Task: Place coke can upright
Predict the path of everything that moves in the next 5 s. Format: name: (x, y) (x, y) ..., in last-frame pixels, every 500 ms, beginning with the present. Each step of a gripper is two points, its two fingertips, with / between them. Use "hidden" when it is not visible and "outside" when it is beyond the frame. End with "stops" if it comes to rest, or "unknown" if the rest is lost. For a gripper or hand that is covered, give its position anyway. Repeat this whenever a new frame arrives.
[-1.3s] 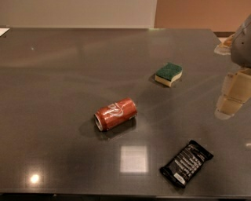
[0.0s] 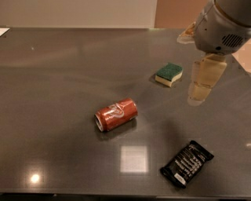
red coke can: (116, 115) (116, 115) (116, 115) (116, 115) (116, 115) (116, 115) (116, 115) (116, 115) (116, 115) (116, 112) (117, 102)
robot gripper: (194, 102)/(180, 39) (172, 105)/(155, 44) (157, 108)/(138, 49) (143, 119)/(122, 62) (132, 130)/(109, 75) (126, 134)/(102, 81) (123, 137)/(100, 86) (121, 138)/(100, 91) (117, 131)/(107, 105) (117, 125)/(108, 105) (117, 114)/(109, 93)

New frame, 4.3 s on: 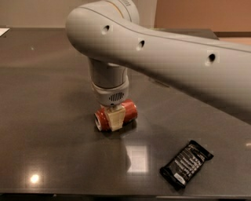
red coke can: (116, 115) (117, 105) (116, 99) (114, 94) (113, 89) (113, 89) (115, 92) (117, 95) (119, 97) (120, 98) (121, 99)
robot gripper: (116, 129)/(108, 108) (117, 118)/(109, 97) (114, 110)/(108, 89) (110, 103)/(108, 84) (106, 97)/(107, 79) (107, 96)/(110, 78) (109, 98)/(114, 79) (113, 101)/(118, 83) (116, 103)/(121, 85) (118, 104)/(123, 86) (118, 104)/(123, 86)

